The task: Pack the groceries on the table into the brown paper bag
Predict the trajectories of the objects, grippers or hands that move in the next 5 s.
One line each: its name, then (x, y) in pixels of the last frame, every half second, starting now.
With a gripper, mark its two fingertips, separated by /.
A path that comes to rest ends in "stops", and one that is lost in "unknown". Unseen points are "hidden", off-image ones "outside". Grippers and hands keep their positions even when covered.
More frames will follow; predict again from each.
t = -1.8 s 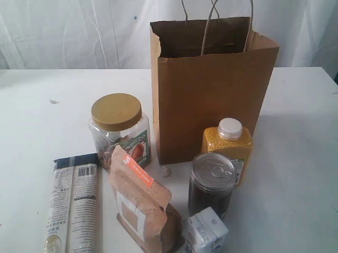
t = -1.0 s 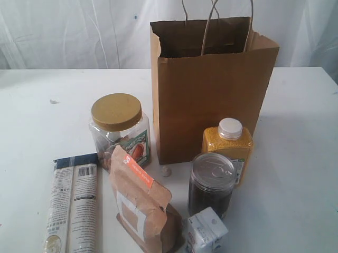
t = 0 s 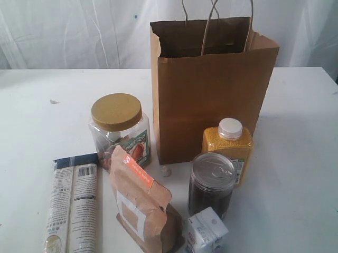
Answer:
robot's right gripper: outside outside outside (298, 160)/(298, 160) (249, 144)/(256, 130) (233, 141)/(254, 107) (241, 164)/(238, 121) (237, 165)/(235, 124) (235, 163)/(236, 128) (231, 158)/(239, 131) (233, 159)/(245, 135)

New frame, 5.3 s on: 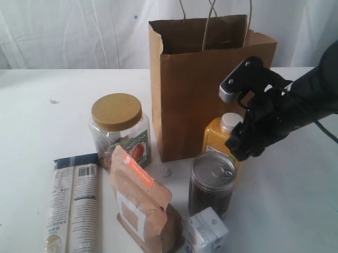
yellow grain bottle with white cap: (226, 149) (224, 151) (225, 152) (234, 157) (263, 150) (289, 129) (302, 49) (310, 1) hidden hidden hidden
robot's right gripper: (228, 148)/(247, 129) (226, 151)/(250, 134) (223, 157)/(244, 142) (234, 171)/(255, 157) (272, 170)/(299, 156) (295, 125)/(329, 110) outside outside outside outside outside

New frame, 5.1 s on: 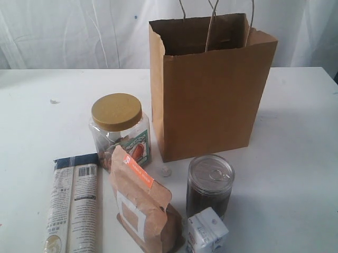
yellow grain bottle with white cap: hidden (266, 2) (269, 0) (248, 5) (239, 13) (235, 29) (234, 43) (234, 46) hidden hidden hidden
brown paper bag: (209, 86) (208, 86) (207, 86) (206, 86) (206, 86) (201, 86) (201, 86) (204, 87) (200, 86) stops
robot's right gripper: outside outside outside outside outside outside (224, 14)/(252, 12) (222, 27)/(249, 22) (220, 28)/(250, 22) (220, 31)/(251, 24) outside

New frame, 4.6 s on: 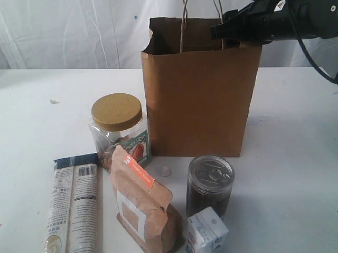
robot's right gripper: (220, 31)/(251, 24) outside (291, 4)/(291, 4) (306, 161)/(306, 161) (299, 183)/(299, 183) (265, 134)/(265, 134) outside (292, 147)/(292, 147) (219, 150)/(245, 134) (190, 168)/(230, 140) (186, 180)/(223, 153)

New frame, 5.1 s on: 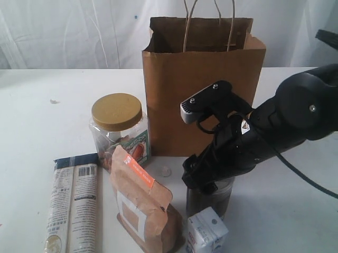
clear can of dark seeds: (210, 189) (210, 189) (211, 189) (218, 176) (252, 173) (295, 84) (306, 46) (292, 16) (281, 5) (258, 2) (232, 3)
robot's right gripper: (186, 182)/(223, 155) (188, 193)/(225, 165) (192, 192)/(222, 169) (198, 178)/(228, 153) (233, 168)/(272, 145) (332, 2)/outside outside outside outside outside outside

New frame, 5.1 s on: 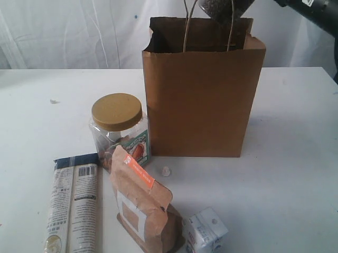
clear can of dark seeds: (227, 4) (211, 15) (195, 26) hidden hidden hidden hidden hidden hidden hidden hidden
robot's right gripper: outside outside outside outside outside/(208, 5) outside/(210, 3) outside outside outside (336, 125)/(336, 125) (332, 139)/(332, 139)

